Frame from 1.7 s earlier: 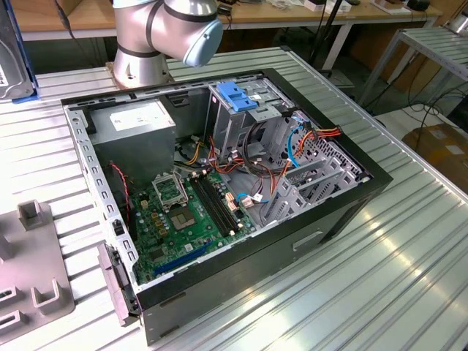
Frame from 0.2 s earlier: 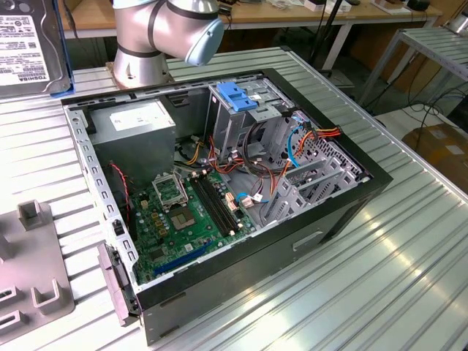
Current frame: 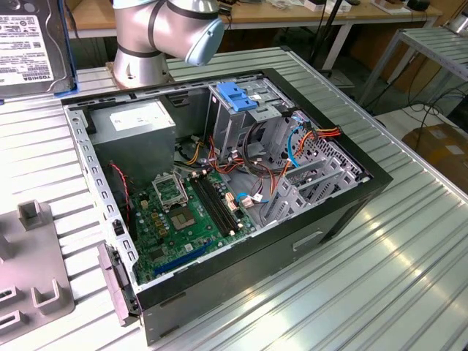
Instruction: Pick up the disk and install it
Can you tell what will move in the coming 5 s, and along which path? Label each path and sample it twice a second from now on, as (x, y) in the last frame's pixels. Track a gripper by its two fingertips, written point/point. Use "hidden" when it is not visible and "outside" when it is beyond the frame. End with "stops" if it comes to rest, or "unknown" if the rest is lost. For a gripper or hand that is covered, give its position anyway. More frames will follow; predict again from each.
hard disk in blue caddy: (10, 29) (21, 26) (36, 25) (53, 24) (68, 23) (84, 23) (98, 22) (112, 22) (126, 21) (133, 22) (138, 23)
gripper: outside outside outside outside/(12, 5) outside/(32, 4) outside/(52, 4) outside/(68, 4) outside/(88, 4) outside/(102, 3) outside/(116, 3) outside/(123, 6)

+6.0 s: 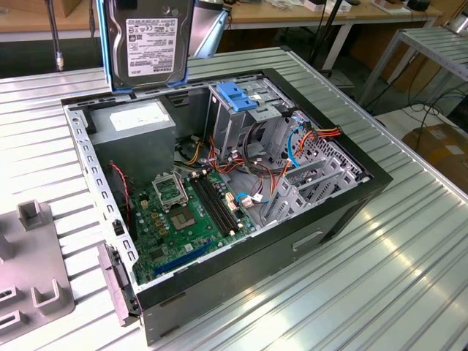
hard disk in blue caddy: (148, 26) (149, 27) (151, 30) (158, 40) (160, 44) (161, 44) (161, 45) (162, 46) (164, 48) (167, 51) (168, 52)
gripper: outside/(127, 9) outside/(128, 11) outside/(129, 12) (125, 4)/(133, 17) (132, 13)/(140, 26) (132, 13)/(141, 27) (132, 13)/(141, 27) (133, 15)/(142, 28) (135, 16)/(144, 30) (137, 19)/(146, 33) (138, 21)/(147, 35)

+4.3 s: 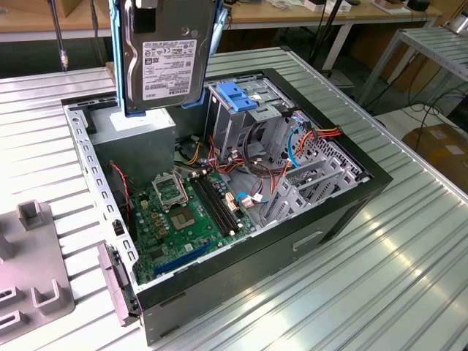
hard disk in blue caddy: (165, 50) (167, 52) (169, 53) (173, 53) (181, 53) (192, 52) (203, 51) (209, 51) (219, 50) (226, 50) (238, 50)
gripper: (136, 18)/(145, 32) (137, 20)/(147, 34) (138, 21)/(147, 35) (141, 22)/(151, 36) (152, 22)/(161, 35) (162, 22)/(172, 35) (175, 21)/(186, 35) (183, 21)/(193, 34) (192, 21)/(202, 34) (203, 21)/(214, 33) (217, 20)/(228, 32)

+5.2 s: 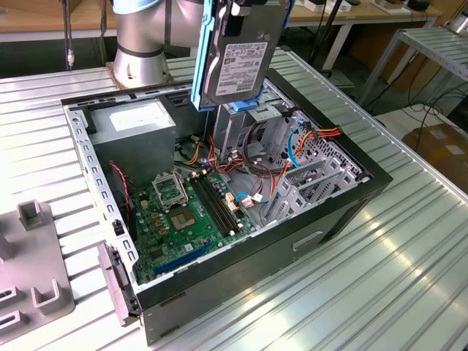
hard disk in blue caddy: (243, 50) (250, 58) (258, 65) (268, 67) (279, 71) (290, 77) (297, 84) (303, 91) (312, 99) (320, 107) (326, 111)
gripper: (219, 22)/(231, 34) (226, 28)/(237, 41) (234, 38)/(247, 51) (246, 40)/(259, 53) (259, 41)/(271, 53) (267, 46)/(280, 59) (279, 56)/(293, 70) (286, 64)/(300, 78) (298, 71)/(312, 86) (305, 80)/(319, 95) (313, 87)/(327, 101)

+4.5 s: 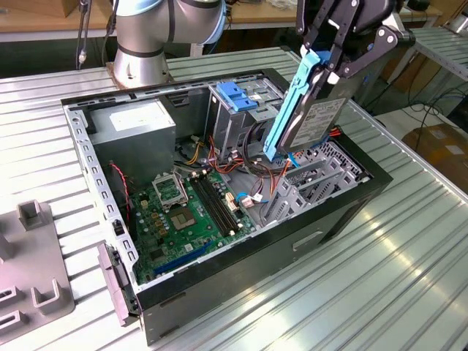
hard disk in blue caddy: (320, 107) (326, 111) (332, 115) (334, 117) (337, 121) (339, 125) (338, 129) (337, 133) (336, 137) (335, 139) (334, 143)
gripper: (305, 80)/(319, 95) (313, 87)/(327, 101) (318, 89)/(332, 103) (320, 91)/(334, 105) (321, 94)/(335, 108) (325, 100)/(339, 114) (325, 106)/(339, 119) (325, 108)/(339, 121) (325, 112)/(338, 125) (324, 116)/(337, 129) (324, 119)/(337, 132)

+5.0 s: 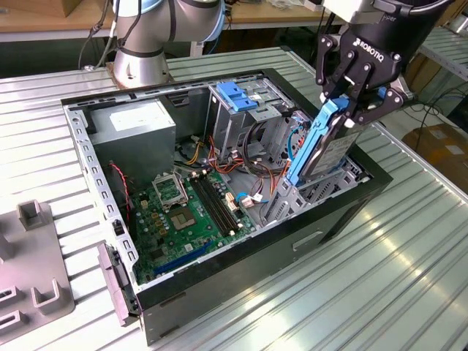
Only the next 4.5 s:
hard disk in blue caddy: (334, 143) (332, 146) (330, 150) (328, 154) (326, 158) (324, 163) (322, 167) (320, 170) (318, 174) (316, 177)
gripper: (324, 119)/(337, 132) (323, 123)/(336, 136) (321, 127)/(334, 140) (319, 131)/(331, 144) (316, 137)/(328, 150) (315, 141)/(326, 154) (313, 145)/(325, 157) (311, 149)/(323, 161) (309, 153)/(321, 165) (308, 156)/(319, 168)

